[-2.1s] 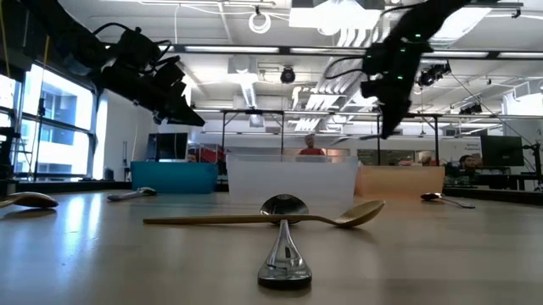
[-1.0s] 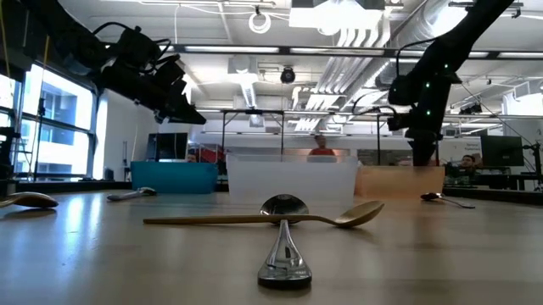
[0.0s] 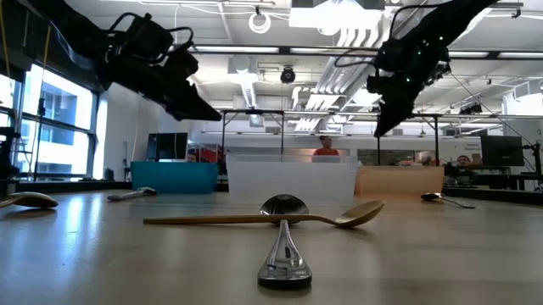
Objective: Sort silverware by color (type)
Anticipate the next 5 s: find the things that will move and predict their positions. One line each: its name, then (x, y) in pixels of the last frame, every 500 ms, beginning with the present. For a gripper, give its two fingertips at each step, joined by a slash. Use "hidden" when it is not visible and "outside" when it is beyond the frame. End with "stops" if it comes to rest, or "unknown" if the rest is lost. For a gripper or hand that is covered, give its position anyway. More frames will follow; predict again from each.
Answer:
gold spoon: (273, 218) (273, 218) (273, 218) (271, 218) (268, 219) (270, 194) (283, 101) (284, 137) hidden hidden hidden
robot's left gripper: (222, 118)/(222, 118) (233, 98)/(233, 97) (223, 106)/(222, 102) (243, 157)/(237, 150) (222, 229)/(216, 234) (220, 191)/(219, 191) (251, 104)/(251, 104) (258, 142)/(258, 142) (279, 165)/(279, 165) (273, 172)/(272, 171) (291, 139)/(290, 139)
robot's right gripper: (377, 137)/(377, 137) (351, 114)/(351, 114) (366, 110)/(366, 110) (371, 99)/(371, 99) (374, 97)/(374, 97) (373, 98)/(373, 98) (368, 98)/(368, 98) (366, 102)/(366, 102) (364, 104)/(364, 104) (364, 104)/(364, 104) (356, 90)/(356, 90)

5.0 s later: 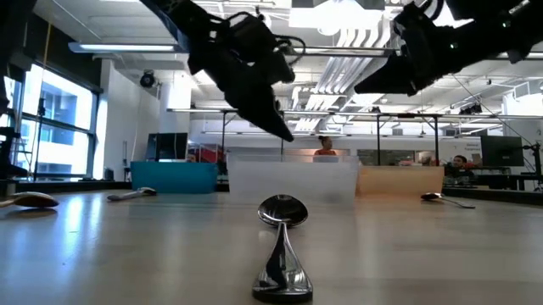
small silver spoon: (445, 200) (445, 200) (445, 200) (445, 200) (440, 198) (403, 173) (349, 107) (344, 80) (341, 61) stops
robot's left gripper: (291, 139)/(290, 139) (264, 106)/(264, 106) (241, 112)/(241, 111) (238, 116)/(238, 116) (237, 117)/(237, 116) (237, 117)/(237, 116) (253, 102)/(253, 93) (316, 74)/(314, 61) (346, 60)/(342, 46) (348, 53)/(347, 47) (348, 46)/(348, 46)
robot's right gripper: (356, 90)/(356, 90) (363, 108)/(364, 108) (384, 144)/(385, 144) (446, 185)/(461, 185) (439, 201)/(447, 202) (384, 172)/(384, 172) (337, 87)/(337, 87) (332, 51)/(332, 51) (333, 46)/(333, 46) (334, 41)/(334, 41) (330, 33)/(330, 33)

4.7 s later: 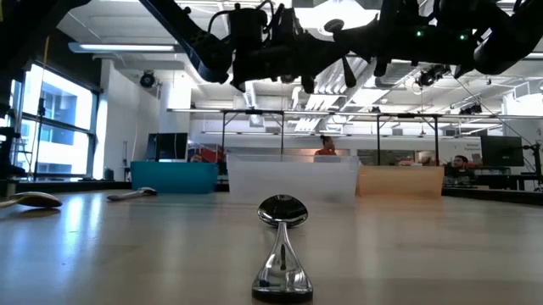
small silver spoon: (343, 53) (336, 60) (314, 72) (232, 102) hidden hidden hidden hidden hidden hidden hidden
robot's left gripper: (349, 46)/(349, 45) (345, 49)/(345, 49) (333, 68)/(333, 68) (235, 113)/(235, 113) (186, 147)/(186, 147) (181, 165)/(181, 165) (179, 167)/(180, 169) (205, 128)/(208, 128) (217, 97)/(217, 96) (215, 100)/(215, 100) (215, 101)/(215, 100)
robot's right gripper: (334, 38)/(334, 38) (330, 35)/(330, 35) (331, 40)/(333, 46) (329, 66)/(331, 69) (330, 69)/(330, 69) (330, 72)/(330, 72) (330, 72)/(330, 73) (342, 110)/(346, 112) (434, 131)/(435, 131) outside outside

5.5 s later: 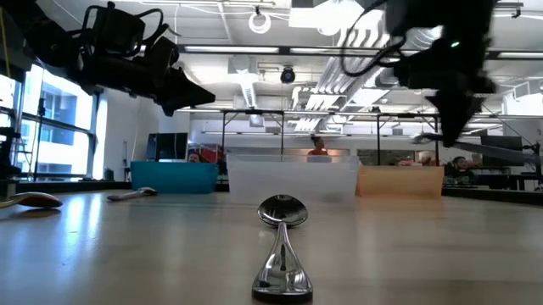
gold spoon: (24, 200) (24, 200) (24, 200) (24, 200) (24, 200) (24, 200) (24, 200) (24, 200) (30, 199) (50, 196) (148, 128)
gray-handled spoon: (477, 148) (400, 140) hidden hidden hidden hidden hidden hidden hidden hidden hidden
robot's left gripper: (216, 99)/(216, 99) (216, 99)/(216, 98) (213, 102)/(213, 101) (210, 111)/(211, 111) (207, 113)/(207, 113) (190, 132)/(190, 131) (134, 121)/(134, 121) (12, 144)/(12, 144) (21, 202)/(48, 200) (70, 202)/(72, 202) (181, 128)/(181, 128)
robot's right gripper: (452, 146)/(452, 146) (389, 137)/(389, 137) (380, 163)/(380, 163) (379, 167)/(379, 167) (339, 135)/(339, 135) (301, 128)/(301, 128) (312, 78)/(312, 78) (334, 86)/(334, 86) (346, 81)/(346, 81) (350, 77)/(350, 77) (346, 67)/(346, 67)

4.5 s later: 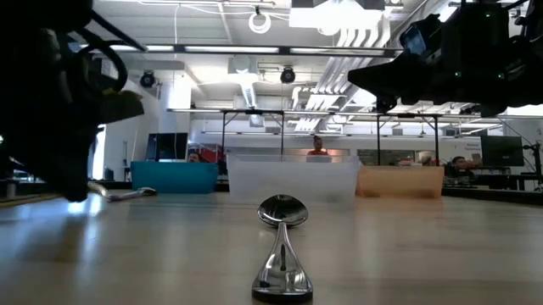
gold spoon: (51, 196) (154, 123) (250, 107) (294, 131) (303, 154) hidden hidden hidden hidden (305, 152) (307, 154)
translucent white bin: (293, 180) (293, 180) (293, 180) (291, 179) (282, 179) stops
robot's left gripper: (74, 200)/(76, 200) (190, 123)/(190, 123) (275, 93)/(275, 93) (315, 127)/(315, 127) (304, 145)/(303, 145) (290, 126)/(290, 125) (235, 111)/(235, 111) (216, 119)/(216, 119) (206, 131)/(206, 131) stops
robot's right gripper: (349, 77)/(349, 77) (346, 67)/(346, 67) (344, 67)/(344, 67) (344, 70)/(344, 70) (344, 71)/(344, 71) (344, 75)/(344, 75) (334, 124)/(334, 126) (301, 126)/(299, 130) (303, 165)/(302, 167) (312, 174)/(312, 174) (295, 152)/(295, 152)

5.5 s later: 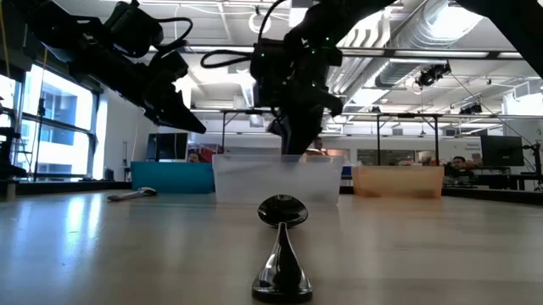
gray-handled fork: (132, 195) (132, 195) (132, 195) (132, 195) (132, 195) (132, 195) (129, 191) (167, 198) (167, 198) (166, 197) (161, 192)
robot's left gripper: (206, 131)/(206, 131) (204, 127)/(205, 127) (196, 120)/(196, 120) (176, 132)/(176, 131) (133, 163)/(144, 160) (138, 196)/(149, 195) (149, 188)/(150, 187) (212, 88)/(212, 88) (188, 143)/(199, 134) (188, 192)/(200, 189) (186, 199)/(186, 199)
robot's right gripper: (290, 166)/(289, 167) (299, 154)/(296, 155) (311, 170)/(311, 170) (303, 130)/(303, 130) (323, 100)/(323, 100) (330, 92)/(330, 92) (326, 67)/(326, 67) (321, 34)/(323, 38) (322, 31)/(327, 41) (323, 34)/(328, 44) (324, 36)/(329, 45)

